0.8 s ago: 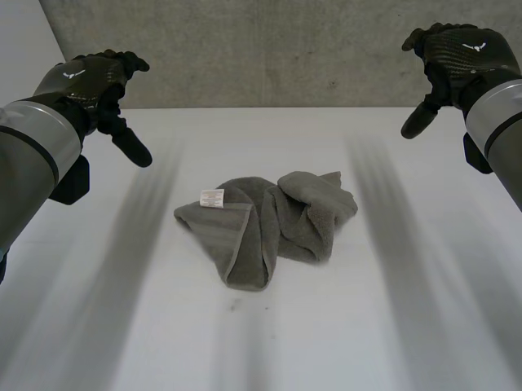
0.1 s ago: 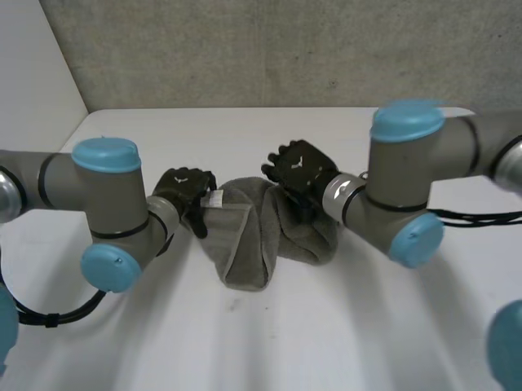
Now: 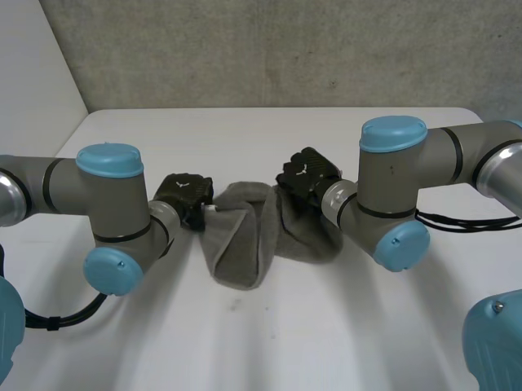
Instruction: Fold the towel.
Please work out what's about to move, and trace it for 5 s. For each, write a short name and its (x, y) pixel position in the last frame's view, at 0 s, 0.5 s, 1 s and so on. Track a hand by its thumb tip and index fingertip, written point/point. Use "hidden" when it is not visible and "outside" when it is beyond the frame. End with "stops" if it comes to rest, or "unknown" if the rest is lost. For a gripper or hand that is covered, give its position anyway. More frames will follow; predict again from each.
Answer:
gray towel: (266, 226) (269, 102) (290, 290) (287, 299) (285, 304) (208, 49) (247, 228) (234, 226) stops
left robot hand: (200, 226)/(209, 204) (143, 51)/(135, 16) (167, 262)/(171, 230) (148, 258)/(152, 226) (133, 250)/(137, 218) outside (121, 236)/(109, 213) (133, 253)/(153, 169) (131, 248)/(151, 187) (130, 248)/(150, 208) (130, 243)/(144, 217)
right robot hand: (300, 209)/(281, 187) outside (432, 310)/(387, 275) (373, 314)/(334, 277) (328, 302)/(294, 280) outside (351, 311)/(318, 277) (348, 263)/(330, 235) (347, 267)/(328, 240) (347, 270)/(326, 244) (347, 271)/(327, 246)

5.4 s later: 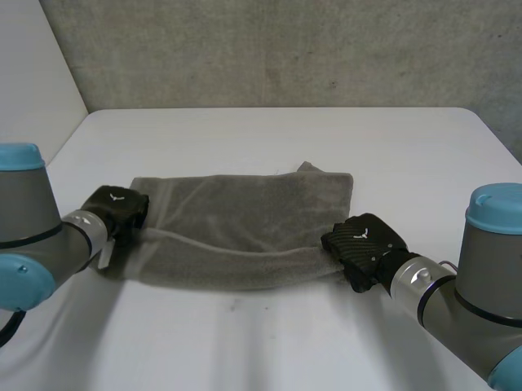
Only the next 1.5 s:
gray towel: (232, 229) (237, 220) (241, 212) (245, 204)
left robot hand: (130, 239)/(139, 224) (110, 212)/(118, 196) (90, 184)/(96, 168) (70, 157)/(74, 140)
right robot hand: (347, 272)/(327, 248) (374, 245)/(356, 224) (401, 218)/(385, 200) (428, 191)/(414, 177)

